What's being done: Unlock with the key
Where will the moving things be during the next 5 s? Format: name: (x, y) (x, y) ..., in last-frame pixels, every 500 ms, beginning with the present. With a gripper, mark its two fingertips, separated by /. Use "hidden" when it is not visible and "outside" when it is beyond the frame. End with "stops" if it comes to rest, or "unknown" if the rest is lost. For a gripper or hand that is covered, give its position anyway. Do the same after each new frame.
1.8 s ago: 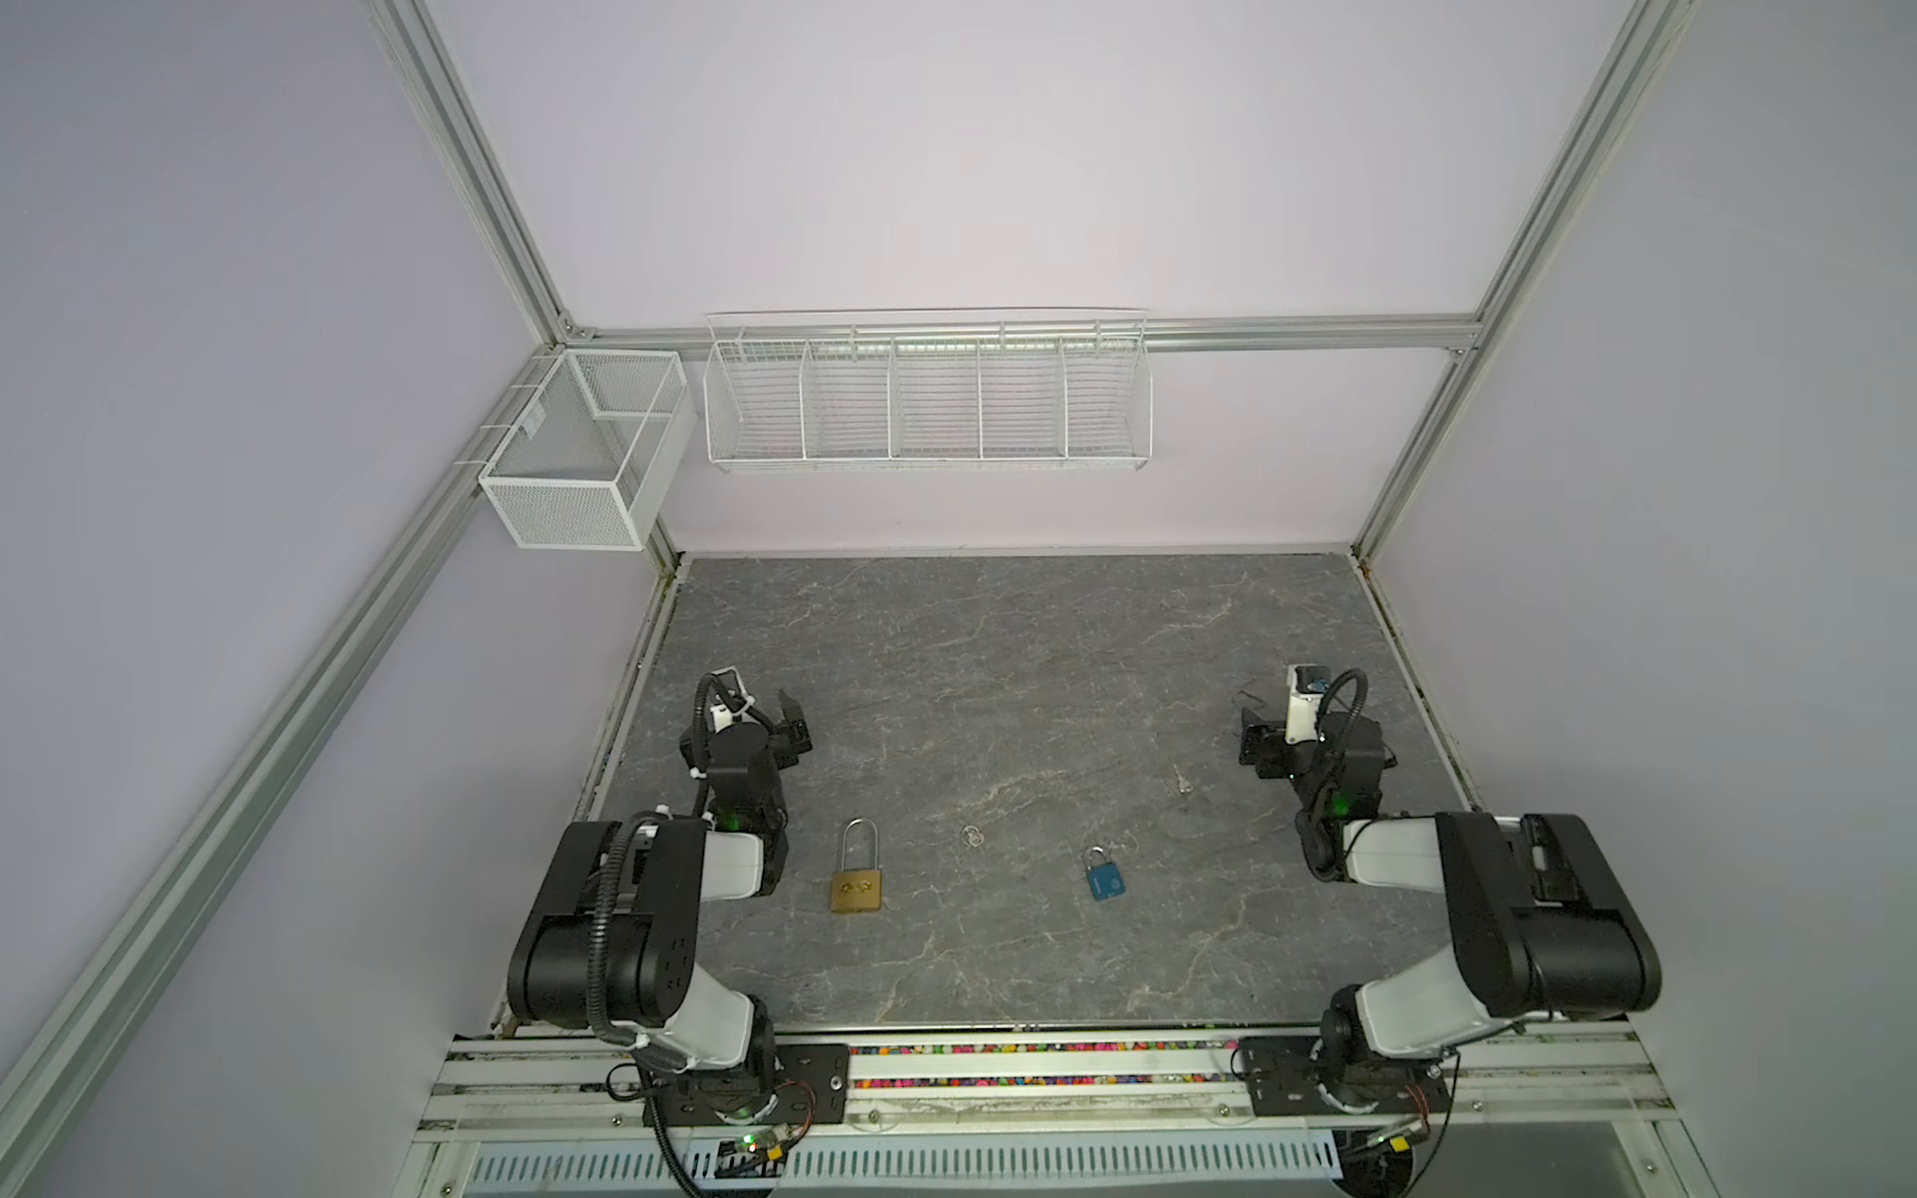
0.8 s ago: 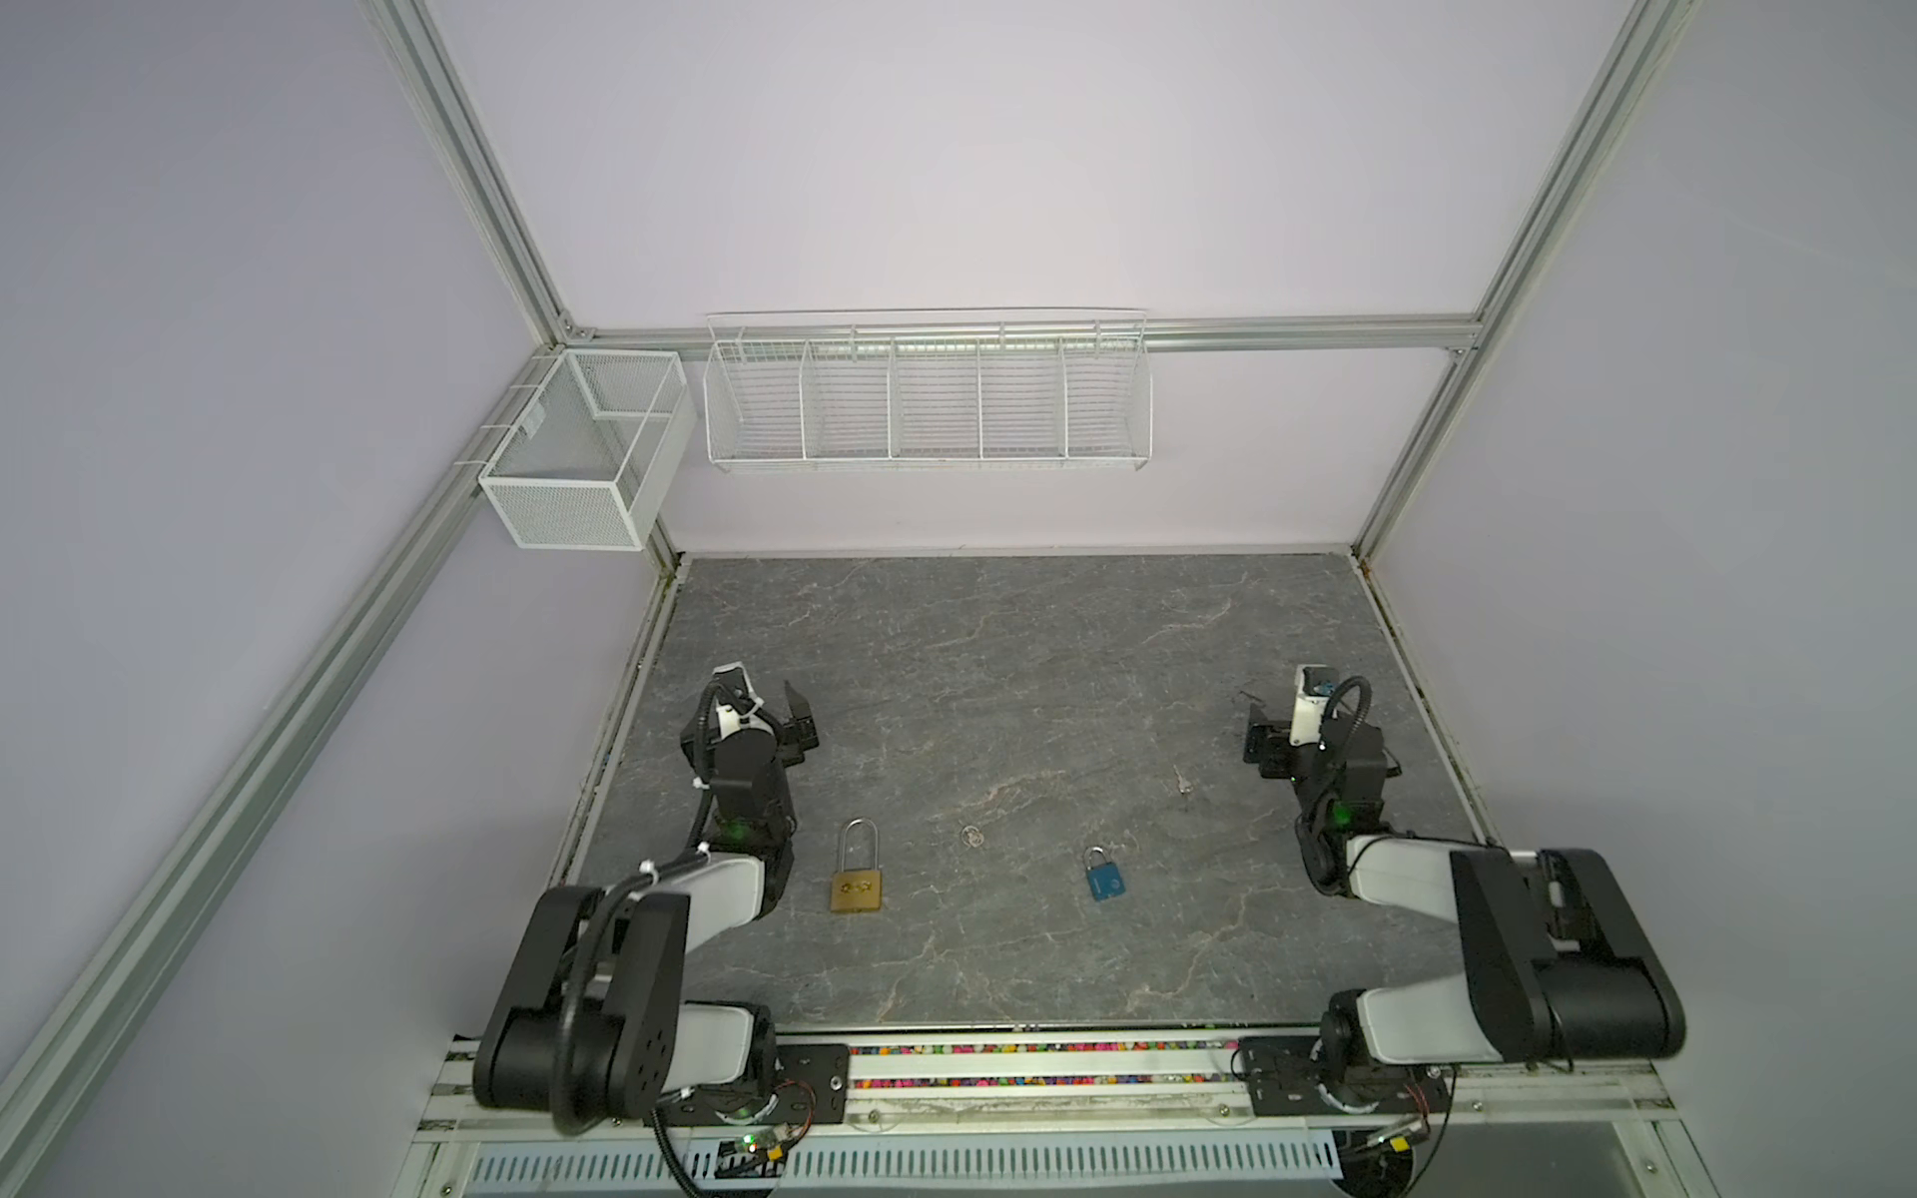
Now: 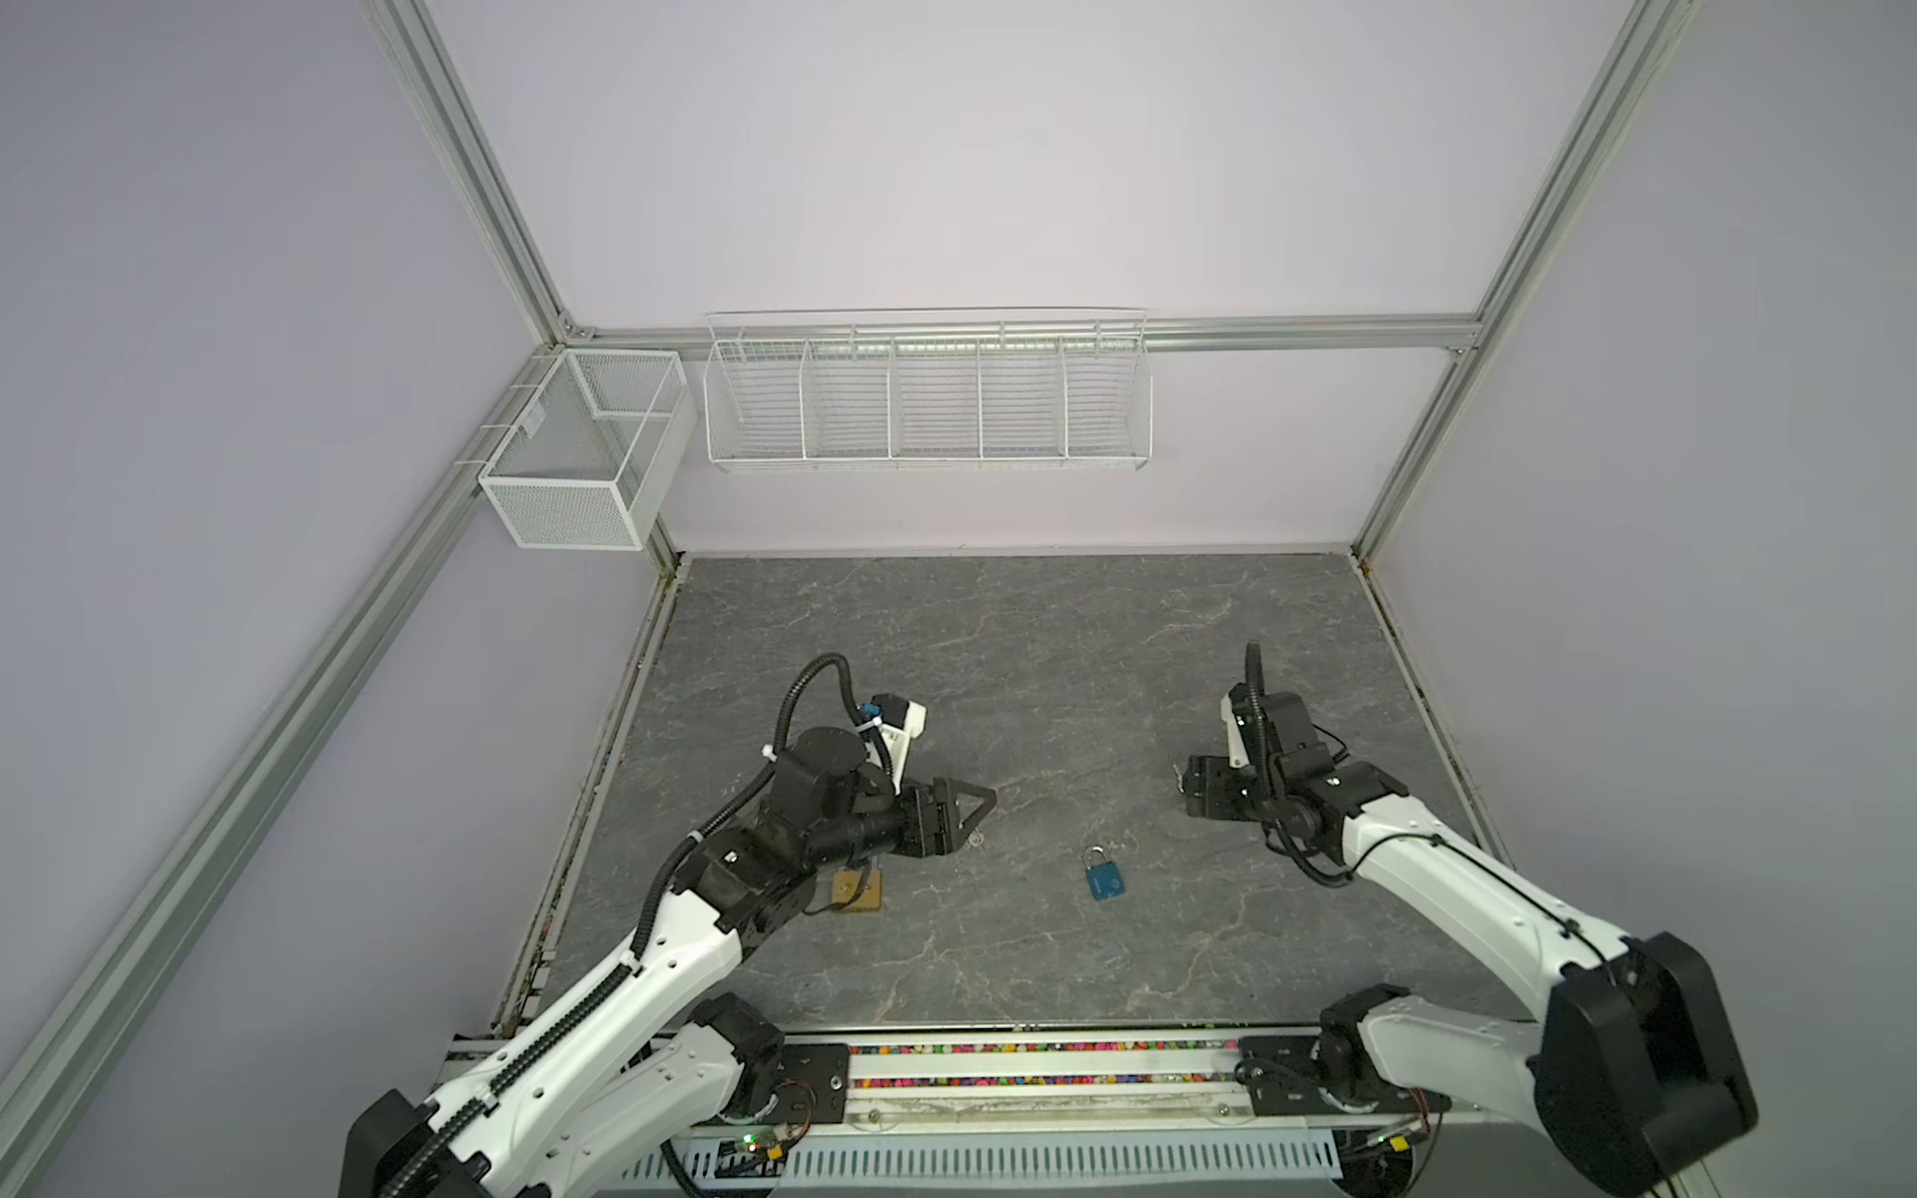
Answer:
small silver key: (1183, 785) hidden hidden hidden hidden hidden hidden hidden (1162, 731) stops
robot's left gripper: (947, 796)/(990, 797) (965, 798)/(995, 796) (976, 795)/(1004, 792) (988, 795)/(1016, 791) (1006, 797)/(1034, 793) (1067, 783)/(1098, 763) (1134, 785)/(1134, 740) (1179, 784)/(1164, 730) (1175, 767)/(1160, 728) (1170, 755)/(1159, 730) (1163, 745)/(1157, 732)
robot's right gripper: (1186, 784)/(1238, 787) (1179, 786)/(1202, 790) (1182, 777)/(1199, 781) (1184, 784)/(1188, 784) (1182, 777)/(1183, 777) (1175, 742)/(1176, 742) stops

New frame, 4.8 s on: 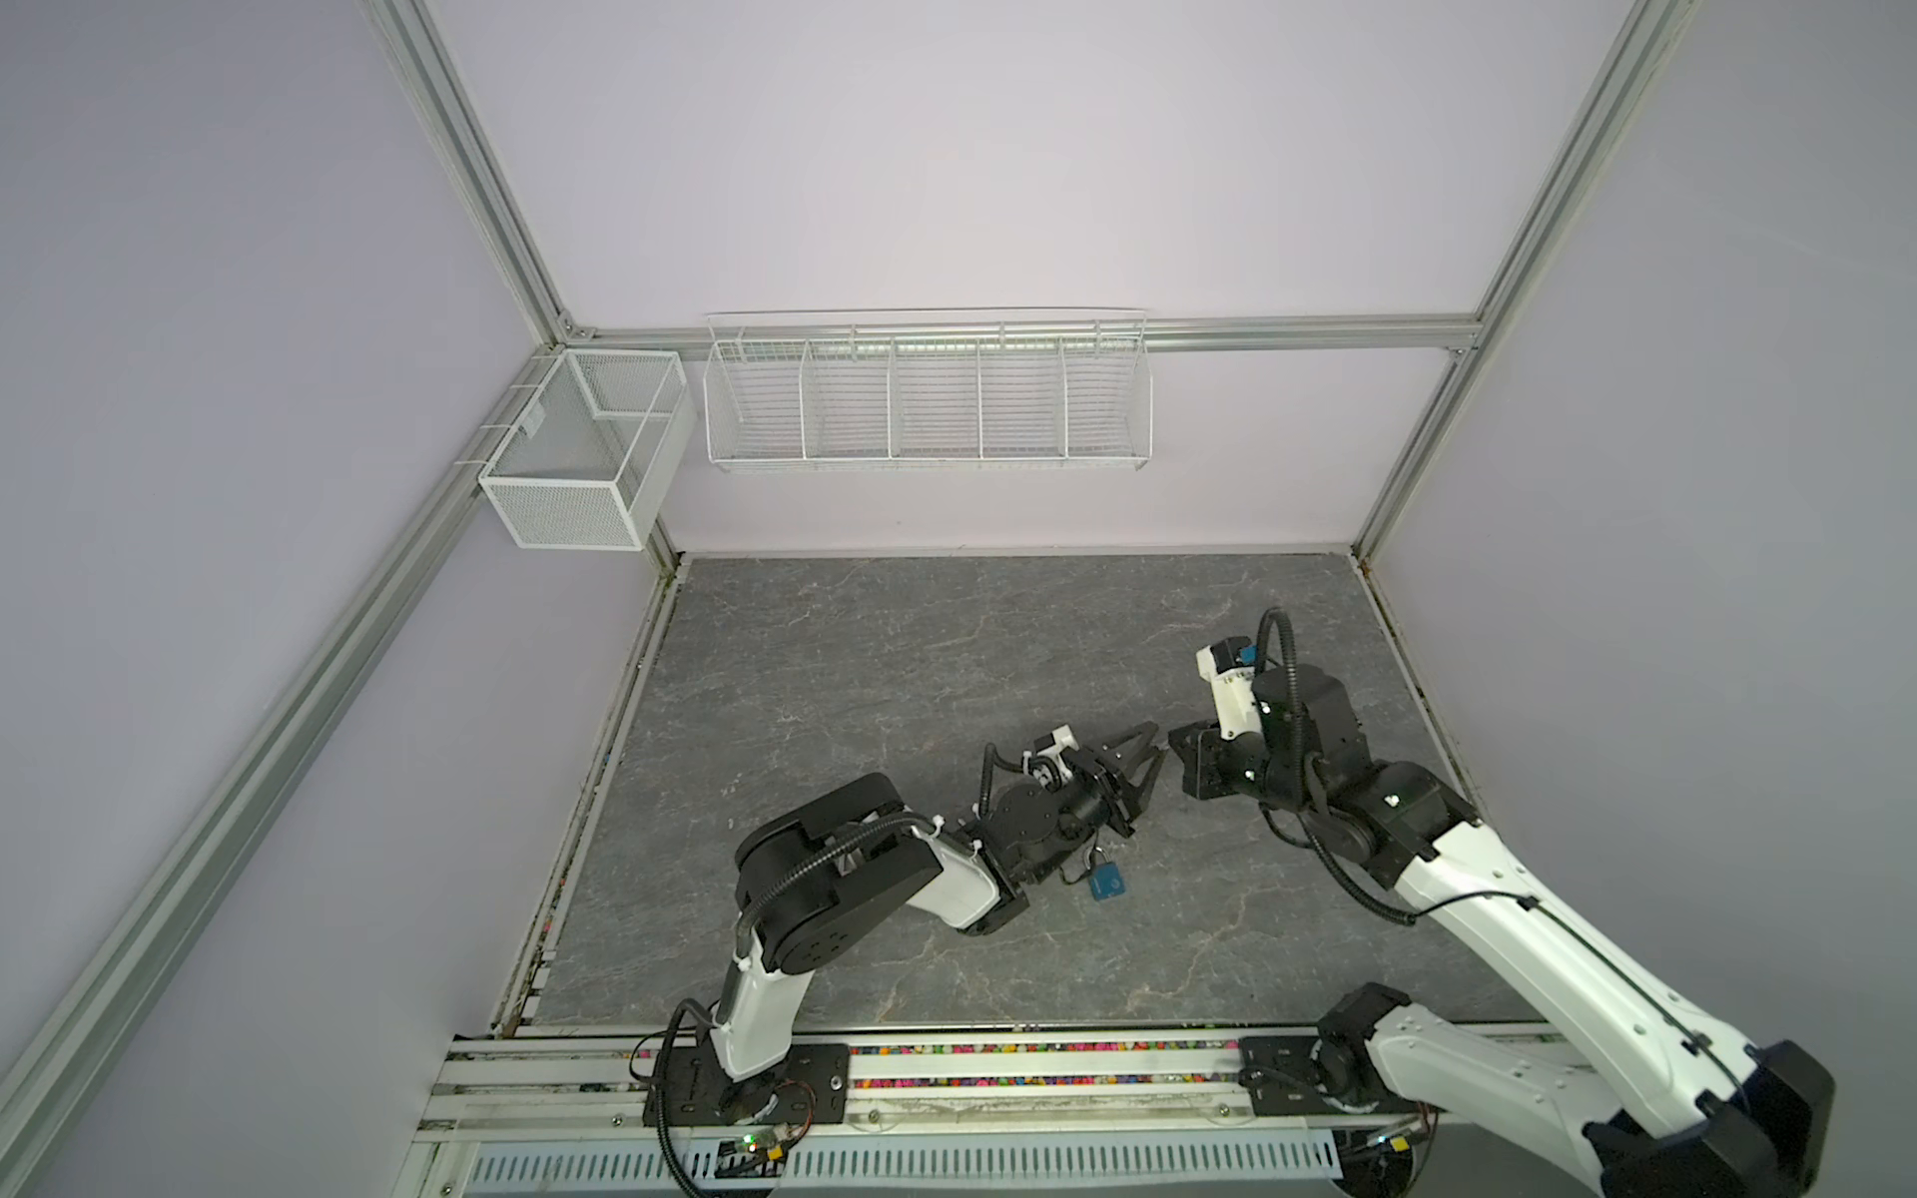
small silver key: (1165, 734) (1165, 737) (1139, 728) (1086, 715) (1069, 773) (1070, 796) (1071, 792) (1066, 786) (1064, 785) (1067, 783) (1116, 816)
robot's left gripper: (1166, 748)/(1158, 732) (1161, 742)/(1159, 737) (1150, 726)/(1150, 725) (1092, 705)/(1093, 705) (1052, 792)/(1052, 793) (1066, 782)/(1067, 783) (1070, 782)/(1070, 783) (1065, 773)/(1066, 774) (1064, 771)/(1065, 772) (1033, 744)/(1068, 784) (1013, 720)/(1089, 726)
robot's right gripper: (1170, 738)/(1171, 738) (1171, 737)/(1173, 737) (1176, 736)/(1192, 734) (1164, 772)/(1206, 754) (1144, 797)/(1161, 768) (1106, 803)/(1111, 781) (1069, 813)/(1069, 796) (1065, 810)/(1065, 798) (1060, 798)/(1060, 793) (1062, 796)/(1062, 795) (1154, 813)/(1155, 812)

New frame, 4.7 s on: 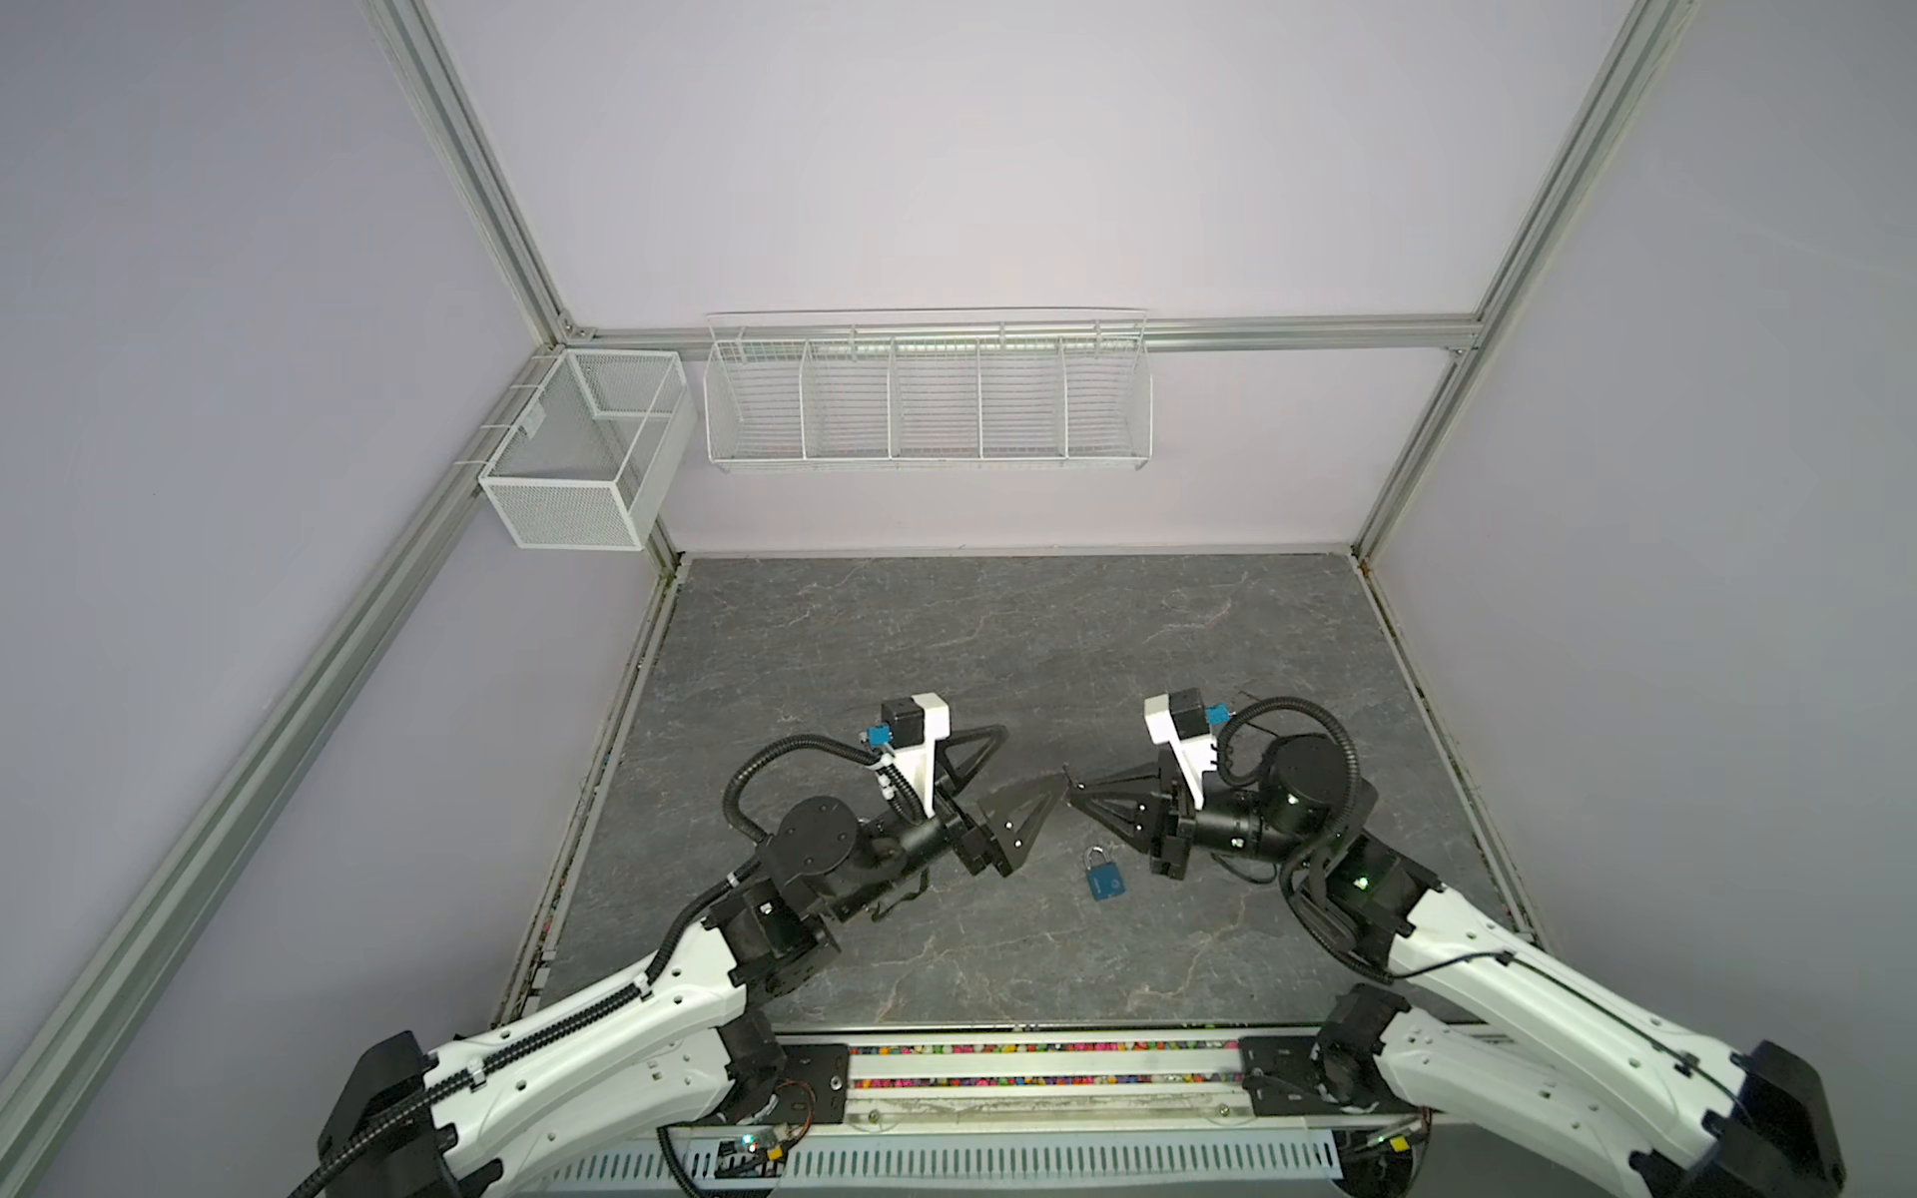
small silver key: (1069, 782) (1140, 833) (1211, 885) (1223, 897) (1222, 898) (1222, 898) (1220, 898) (1217, 887) (1202, 838) (1184, 832) (1156, 833)
blue padlock: (1102, 875) (1102, 875) (1102, 875) hidden hidden hidden hidden hidden (1000, 725) (1002, 733) (1001, 746)
robot's left gripper: (1004, 730)/(1057, 775) (1041, 769)/(1121, 769) (1084, 865)/(1145, 844) (1080, 887)/(1126, 873) (1073, 894)/(1118, 882) (1078, 896)/(1114, 884) (1081, 893)/(1104, 884) (1028, 817)/(1054, 812) (982, 734)/(1006, 731) (992, 777)/(1010, 771) (995, 769)/(1013, 762)
robot's right gripper: (1071, 796)/(1071, 795) (1191, 852)/(1192, 852) (1227, 913)/(1229, 913) (1224, 915)/(1225, 915) (1224, 918)/(1225, 918) (1224, 918)/(1224, 918) (1223, 920)/(1224, 920) (1217, 909)/(1218, 909) (1201, 847)/(1202, 848) (1198, 851)/(1200, 851) (1165, 841)/(1166, 841)

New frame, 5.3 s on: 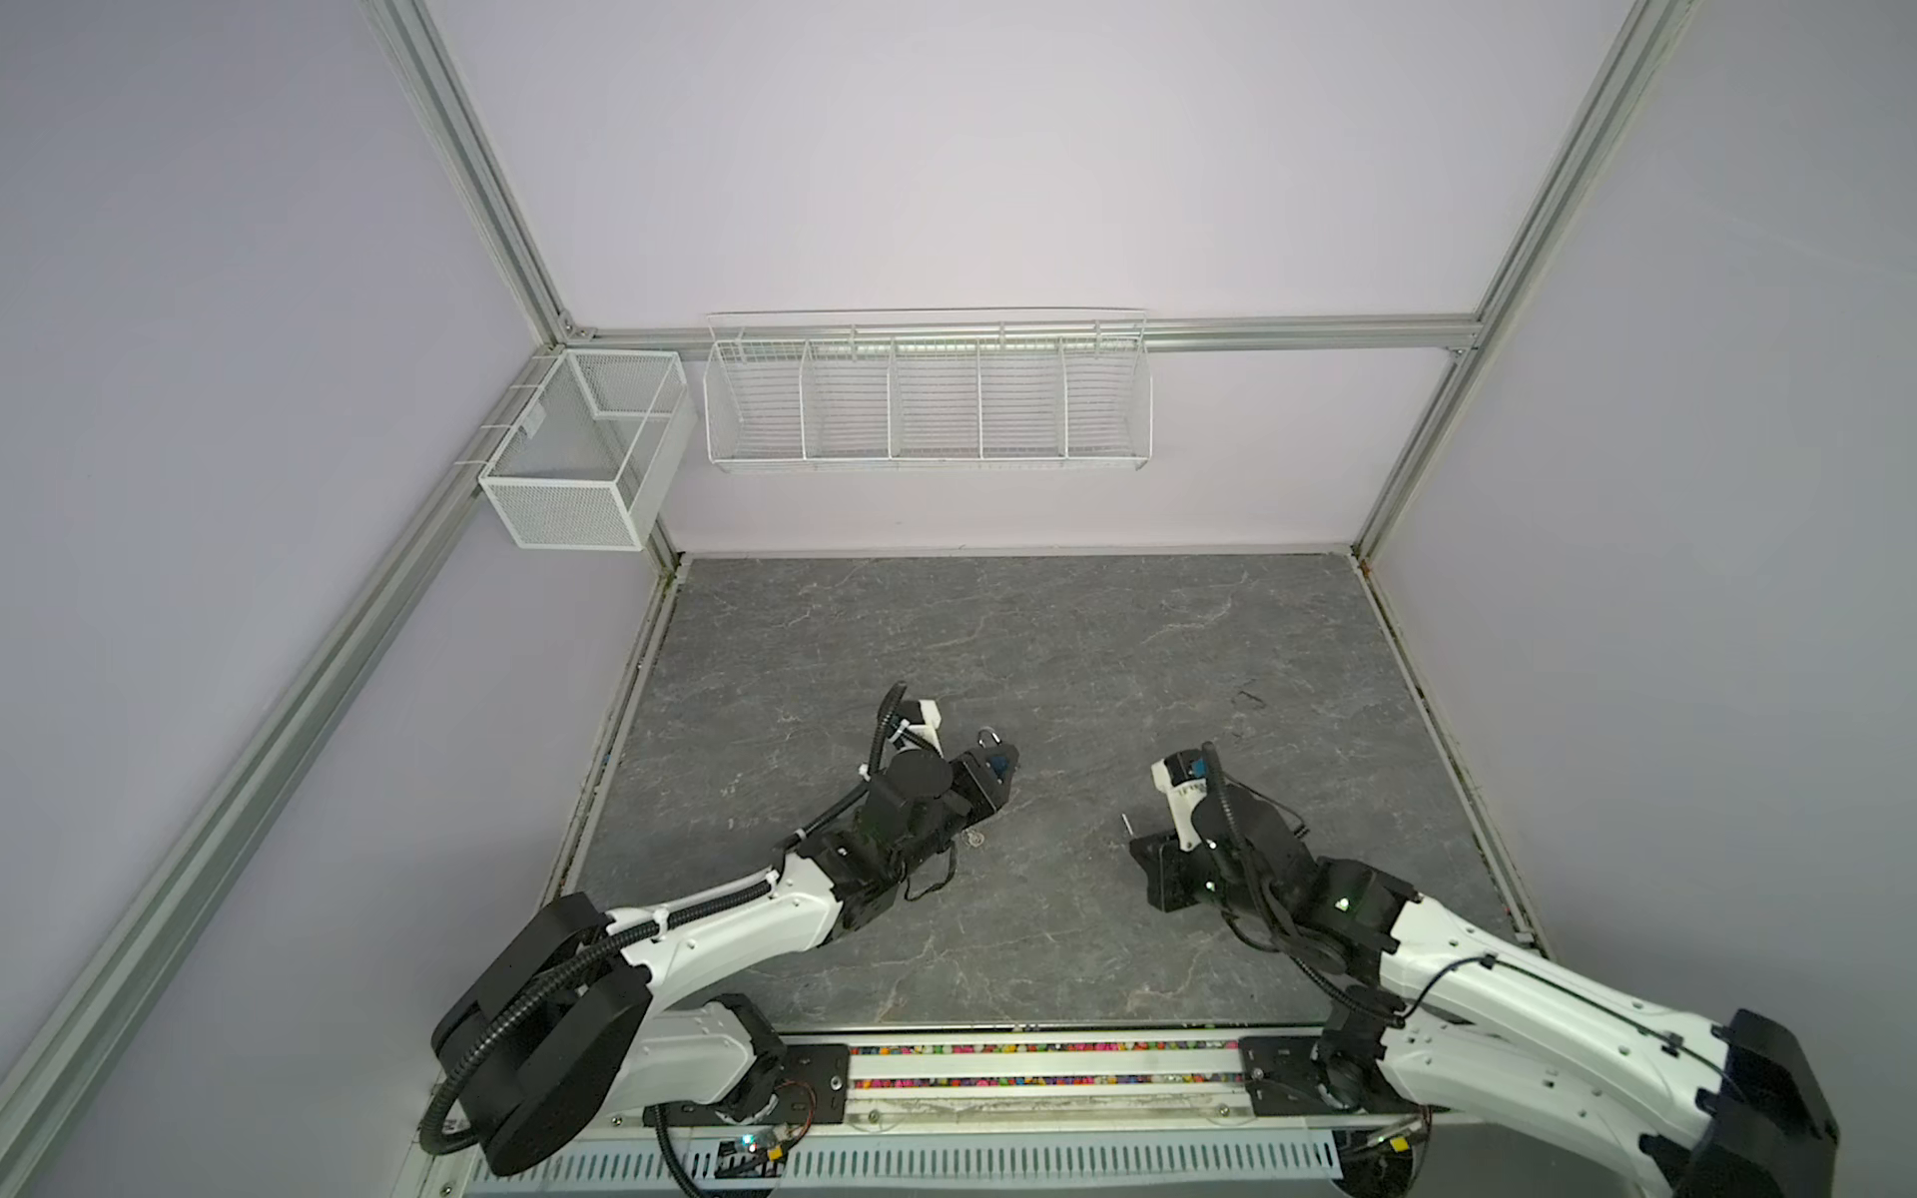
small silver key: (1129, 830) (1042, 819) (1036, 802) (1030, 800) (1028, 797) (1021, 793) (1021, 791) (1020, 790) (1019, 789) (1018, 788) (1039, 782)
robot's right gripper: (1131, 847)/(1132, 847) (1047, 836)/(1048, 835) (1044, 822)/(1045, 822) (1039, 818)/(1040, 818) (1034, 818)/(1035, 818) (1027, 814)/(1028, 813) (1029, 810)/(1030, 809) (1029, 805)/(1030, 805) (1028, 798)/(1029, 798) (1028, 804)/(1029, 804) (1046, 795)/(1047, 795)

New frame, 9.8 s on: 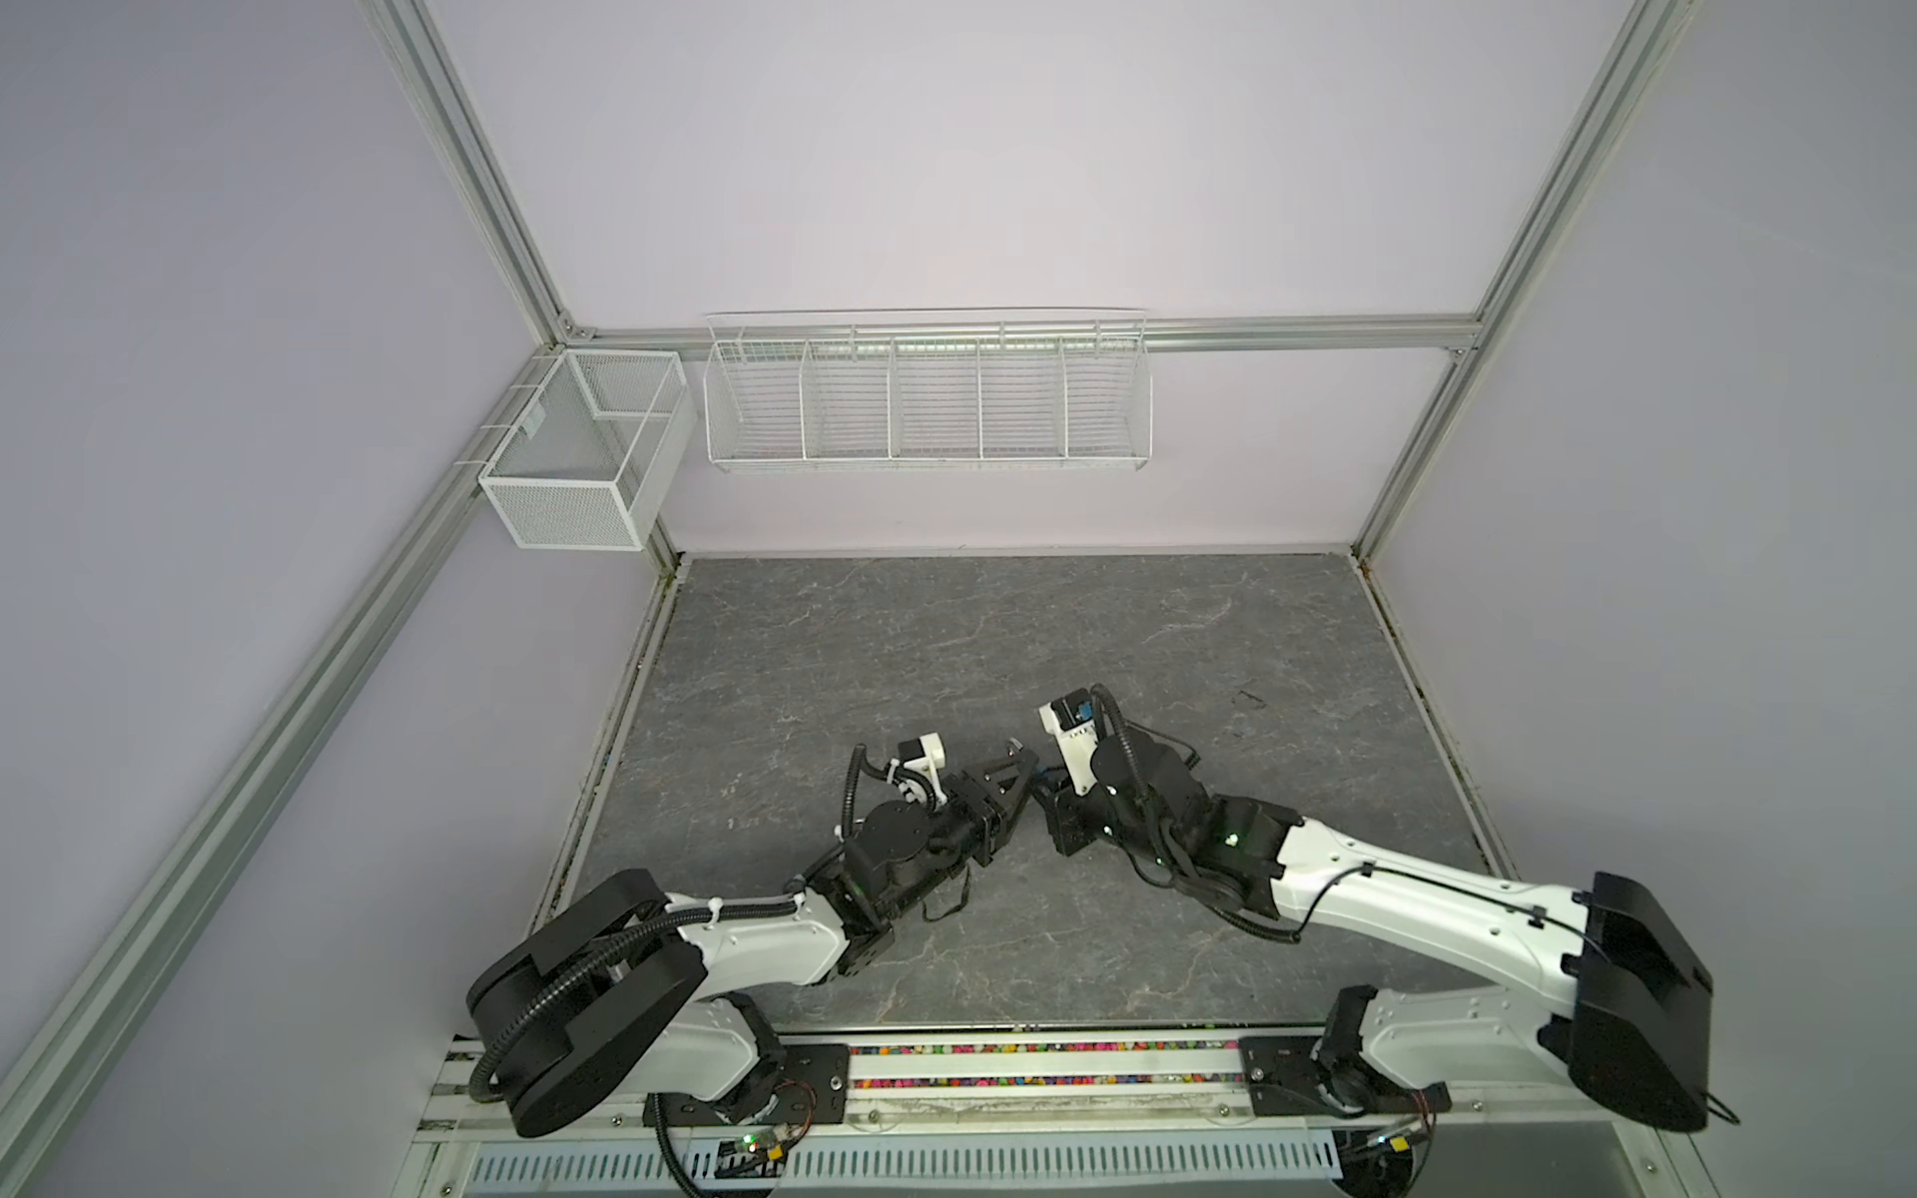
blue padlock: (1027, 764) (1052, 716) (1032, 697) stops
robot's left gripper: (1031, 776)/(1033, 760) (1001, 753)/(1010, 746) (995, 713)/(1005, 724) (1004, 698)/(1012, 705) (1029, 691)/(1032, 697) (1034, 689)/(1034, 694) (1035, 688)/(1034, 694) (1026, 674)/(1025, 683) (1036, 674)/(1034, 681) stops
robot's right gripper: (1029, 781)/(1037, 777) (1061, 738)/(1066, 737) (1029, 719)/(1032, 717) stops

